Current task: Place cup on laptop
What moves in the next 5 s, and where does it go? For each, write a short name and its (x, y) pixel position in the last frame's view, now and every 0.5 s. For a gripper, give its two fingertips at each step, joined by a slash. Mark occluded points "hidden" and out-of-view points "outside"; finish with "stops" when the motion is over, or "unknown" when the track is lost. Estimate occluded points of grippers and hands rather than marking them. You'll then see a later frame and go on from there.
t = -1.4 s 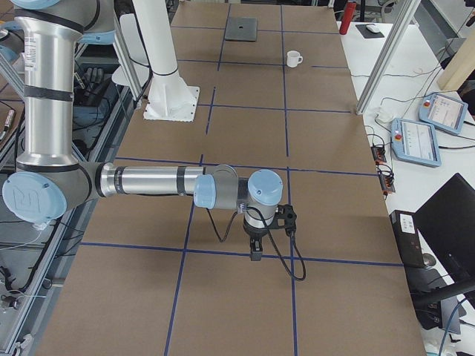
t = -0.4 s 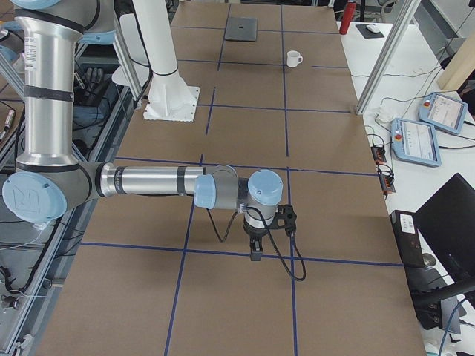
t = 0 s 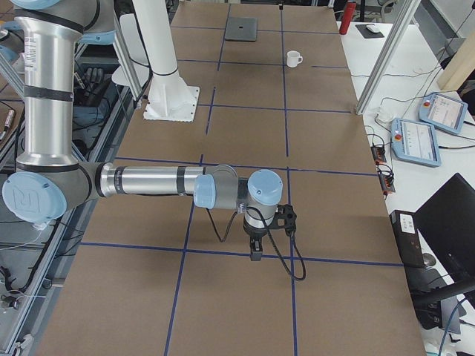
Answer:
white mug: (293, 59) (293, 59) (293, 59) (293, 59) (293, 59) (293, 59) (293, 52) (293, 44) (288, 34) (265, 20) (254, 20)
right gripper: (281, 10)/(281, 6) (290, 28)/(290, 24) (299, 47)/(299, 43) (303, 59)/(303, 55) (300, 62)/(300, 59) (300, 62)/(300, 60) (300, 56)/(300, 54) (300, 47)/(300, 45) (296, 37)/(296, 35) (272, 23)/(272, 21) (262, 22)/(262, 20)

